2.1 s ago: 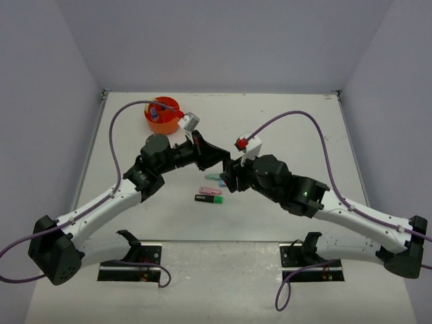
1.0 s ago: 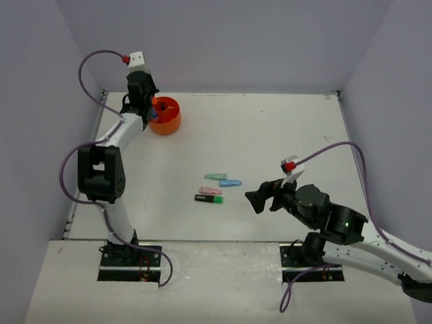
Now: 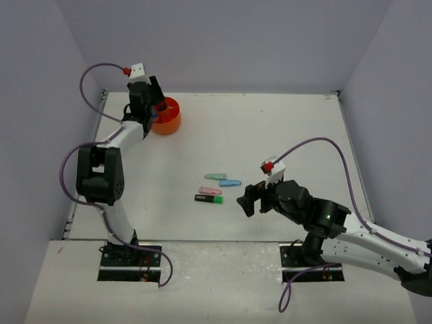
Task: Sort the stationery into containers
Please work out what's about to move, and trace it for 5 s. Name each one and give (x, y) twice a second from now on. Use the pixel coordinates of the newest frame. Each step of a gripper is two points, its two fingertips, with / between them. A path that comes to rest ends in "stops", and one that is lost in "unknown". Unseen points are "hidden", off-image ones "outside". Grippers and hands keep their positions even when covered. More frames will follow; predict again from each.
black highlighter with green cap: (209, 199) (209, 199) (209, 199) (207, 200) (205, 200) (205, 163) (207, 161) (203, 126) hidden (153, 94) (160, 104)
robot's left gripper: (146, 91)/(159, 87) (110, 96)/(131, 91) (130, 132)/(152, 128) (134, 136)/(157, 133) (145, 140)/(165, 138) (198, 156)/(206, 158) (207, 155)/(208, 156) (190, 102)/(192, 102) (147, 77)/(149, 77) (151, 83)/(153, 82) (151, 94)/(160, 93)
robot's right gripper: (237, 199)/(258, 187) (209, 201)/(220, 189) (210, 200)/(216, 193) (210, 203)/(214, 198) (207, 201)/(211, 196) (206, 172)/(212, 169) (208, 169)/(213, 166) (216, 175)/(238, 164) (234, 183)/(256, 174) (236, 185)/(258, 176) (232, 186)/(254, 177)

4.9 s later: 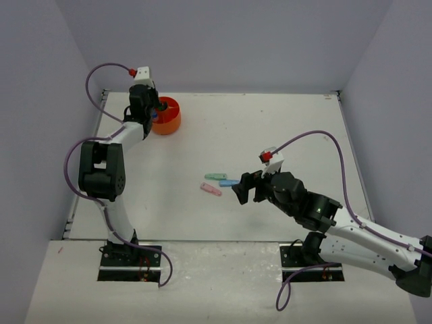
translucent pink correction tape: (211, 190) (211, 190) (211, 190) (211, 190) (215, 190) (219, 174) (221, 172) hidden hidden hidden (167, 122)
robot's left gripper: (154, 93)/(156, 93) (136, 91)/(158, 85) (111, 115)/(131, 101) (125, 127)/(148, 120) (160, 146)/(177, 144) (208, 157)/(218, 160) (223, 157)/(225, 157) (193, 109)/(196, 110) (172, 100)/(174, 101) (168, 100)/(182, 107) (153, 67)/(179, 71)
robot's right gripper: (233, 186)/(255, 177) (221, 190)/(236, 180) (210, 183)/(217, 176) (210, 191)/(214, 186) (214, 190)/(217, 187) (217, 174)/(220, 171) (215, 174)/(229, 164) (233, 174)/(255, 165) (237, 187)/(258, 178) (236, 189)/(256, 179) (230, 184)/(249, 172)

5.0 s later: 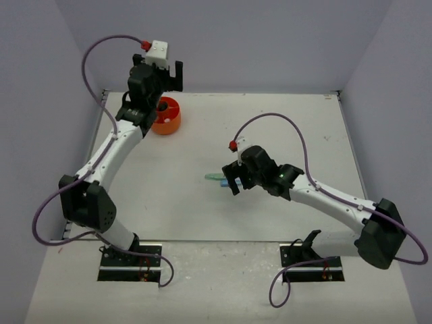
translucent blue correction tape: (232, 183) (232, 183) (229, 187) (223, 171) (223, 161) (222, 136) hidden hidden (171, 121) stops
translucent green correction tape: (215, 177) (215, 177) (215, 170) stops
robot's left gripper: (153, 67)/(179, 71) (140, 109)/(167, 113) (146, 117)/(172, 122) (175, 131)/(193, 136) (224, 152)/(228, 156) (224, 133)/(225, 134) (179, 92)/(181, 93) (176, 97)/(178, 97) (164, 97)/(180, 105) (118, 97)/(147, 96) (134, 130)/(160, 131)
robot's right gripper: (230, 184)/(249, 172) (229, 188)/(239, 173) (230, 189)/(232, 185) (220, 184)/(223, 180) (223, 168)/(227, 164) (222, 171)/(242, 155) (235, 179)/(255, 164) (234, 185)/(253, 170) (230, 184)/(249, 171) (201, 149)/(223, 151) (212, 159)/(228, 163)

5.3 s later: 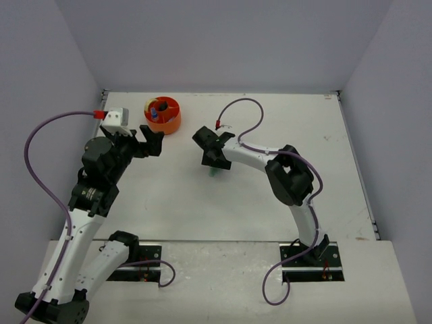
translucent green correction tape: (215, 167) (218, 169) (220, 181) hidden (214, 157) (213, 146) hidden (175, 107) (174, 109) stops
robot's left gripper: (136, 130)/(162, 132) (140, 131)/(165, 133) (180, 148)/(196, 150) (209, 157)/(218, 159) (216, 156)/(217, 156) (191, 112)/(193, 112) (172, 99)/(174, 100) (174, 106)/(175, 106) (170, 107)/(175, 110) (119, 71)/(148, 71) (108, 156)/(135, 149)
robot's right gripper: (211, 164)/(225, 166) (216, 168)/(221, 169) (204, 180)/(209, 178) (212, 168)/(217, 166) (213, 163)/(218, 161) (228, 170)/(252, 165) (247, 173)/(270, 170) (246, 176)/(269, 172) (243, 178)/(266, 173) (244, 176)/(267, 171) (282, 161)/(310, 161)

